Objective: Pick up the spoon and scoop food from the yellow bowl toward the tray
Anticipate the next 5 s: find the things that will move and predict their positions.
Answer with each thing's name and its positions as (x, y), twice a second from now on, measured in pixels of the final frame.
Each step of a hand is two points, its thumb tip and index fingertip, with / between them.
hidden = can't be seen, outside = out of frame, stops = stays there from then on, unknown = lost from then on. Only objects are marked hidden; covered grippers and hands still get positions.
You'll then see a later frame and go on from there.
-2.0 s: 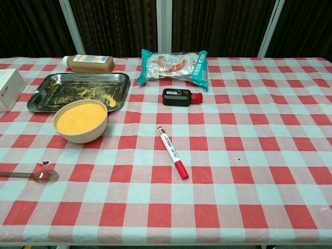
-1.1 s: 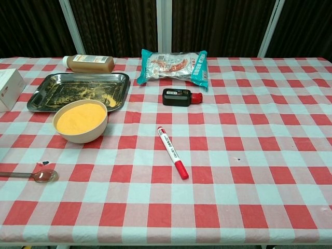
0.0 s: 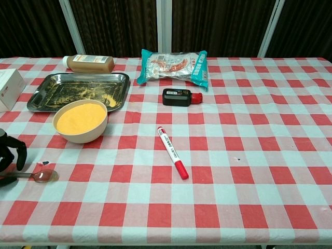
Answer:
metal spoon: (31, 175) (31, 175) (24, 159) (48, 108) (65, 112) stops
left robot hand: (16, 178)/(19, 169) (17, 179)/(19, 172) (9, 158)/(12, 151) (33, 108)/(35, 102) (49, 111)/(53, 104) (47, 112)/(56, 101) (42, 112)/(49, 101) (45, 115)/(51, 106) (48, 116)/(53, 109) (51, 114)/(55, 110) (50, 112)/(54, 108)

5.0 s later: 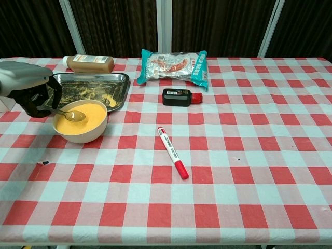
metal spoon: (65, 114) (56, 104) (63, 98) (67, 96) (72, 103) (73, 107) (70, 102) (71, 104) (71, 106) (69, 101) (65, 102)
left robot hand: (50, 112)/(54, 108) (40, 97)/(46, 93) (48, 86)/(55, 82) (53, 85)/(60, 80) (58, 93)/(66, 89) (59, 94)/(67, 90) (56, 92)/(64, 88) (58, 95)/(66, 90) (58, 99)/(65, 95) (56, 93)/(62, 89) (52, 91)/(59, 86)

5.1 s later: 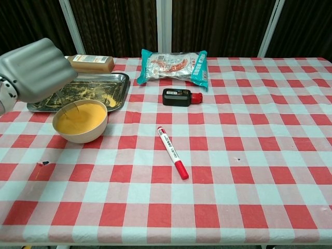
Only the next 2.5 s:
metal spoon: (64, 102) (68, 99) (69, 99) (71, 94) (79, 75) (78, 76)
left robot hand: (51, 91)/(59, 86) (56, 88)/(64, 84) (57, 88)/(65, 83) (59, 83)/(66, 78) (65, 70)/(70, 65) (65, 74)/(68, 70)

